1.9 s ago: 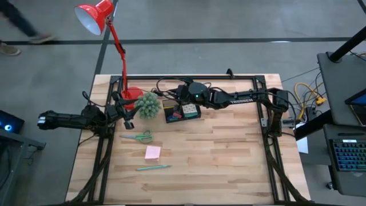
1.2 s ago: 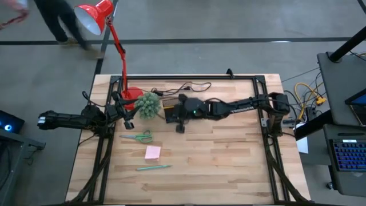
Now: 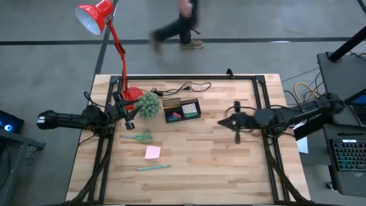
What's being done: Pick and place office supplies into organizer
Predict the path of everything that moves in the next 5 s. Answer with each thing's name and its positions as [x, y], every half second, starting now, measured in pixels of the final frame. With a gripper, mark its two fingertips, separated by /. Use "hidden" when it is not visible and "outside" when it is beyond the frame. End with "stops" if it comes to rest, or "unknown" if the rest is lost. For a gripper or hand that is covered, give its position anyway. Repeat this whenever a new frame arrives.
robot's left gripper: [140, 101]/[142, 106] [141, 101]/[143, 107] [145, 105]/[147, 110] [160, 118]/[160, 124] [162, 140]/[162, 146] [161, 160]/[161, 166] [161, 164]/[161, 169] [165, 165]/[165, 170] [165, 165]/[166, 171] [166, 165]/[166, 169] [167, 167]/[167, 168]
robot's right gripper: [216, 122]/[216, 122] [234, 117]/[234, 117] [237, 116]/[237, 116] [238, 115]/[238, 115] stops

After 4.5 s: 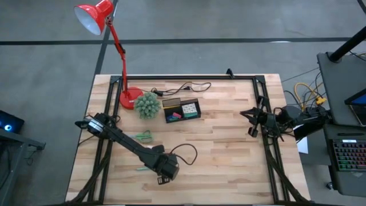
robot's left gripper: [166, 165]/[166, 169] [167, 167]/[167, 168] [166, 168]/[166, 168] [168, 169]/[168, 169] [167, 170]/[167, 170] [169, 171]/[169, 171] [171, 172]/[171, 172] [171, 173]/[171, 173] [172, 173]/[172, 173] [174, 174]/[174, 174] [170, 169]/[170, 169]

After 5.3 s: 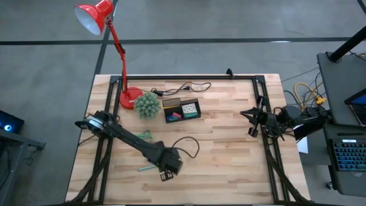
teal pen: [155, 166] [155, 166] [155, 166] [155, 164] [155, 163] [156, 163] [161, 163] [170, 158] [183, 146] [195, 133] [192, 119]
robot's left gripper: [165, 163]/[166, 166] [166, 158]/[169, 167] [165, 159]/[167, 167] [163, 160]/[164, 162] [164, 161]/[164, 161] [166, 160]/[166, 160] [168, 162]/[168, 162] [183, 156]/[183, 156] [200, 147]/[200, 147] [207, 128]/[207, 128] [199, 104]/[199, 104]

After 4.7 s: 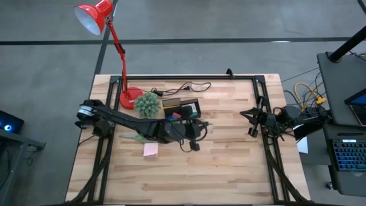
teal pen: [198, 128] [188, 113] [174, 105] [173, 103] [173, 102] [175, 102] stops
robot's left gripper: [206, 120]/[206, 120] [193, 96]/[193, 96] [181, 89]/[181, 89] [178, 90]/[178, 90] [174, 94]/[174, 94] [171, 95]/[171, 96] [170, 93]/[173, 96] [181, 105]/[184, 111] [179, 131]/[180, 136] [166, 141]/[168, 146] [152, 139]/[156, 144]

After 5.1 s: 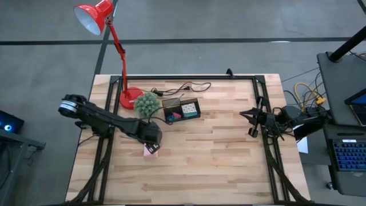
green scissors: [138, 137] [138, 137] [138, 137] [138, 137] [138, 137] [138, 136] [138, 136] [139, 136] [139, 135] [142, 136] [151, 138]
robot's left gripper: [151, 138]/[154, 143] [150, 140]/[153, 145] [150, 140]/[153, 145] [150, 139]/[153, 144] [152, 135]/[155, 140] [152, 136]/[155, 141] [153, 133]/[157, 137] [153, 133]/[157, 137] [155, 134]/[155, 134] [157, 136]/[157, 137] [163, 138]/[163, 138]

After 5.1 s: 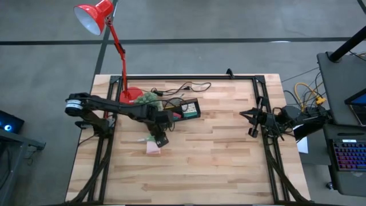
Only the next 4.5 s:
green scissors: [153, 138] [172, 129] [174, 116] [177, 103] [178, 95] [174, 95] [174, 94] [176, 95] [177, 97] [177, 98]
robot's left gripper: [164, 139]/[164, 139] [181, 134]/[181, 134] [190, 118]/[190, 118] [187, 97]/[187, 97] [187, 91]/[187, 91] [183, 91]/[183, 91] [183, 89]/[183, 89] [186, 91]/[186, 91] [187, 94]/[187, 94] [186, 96]/[186, 96]

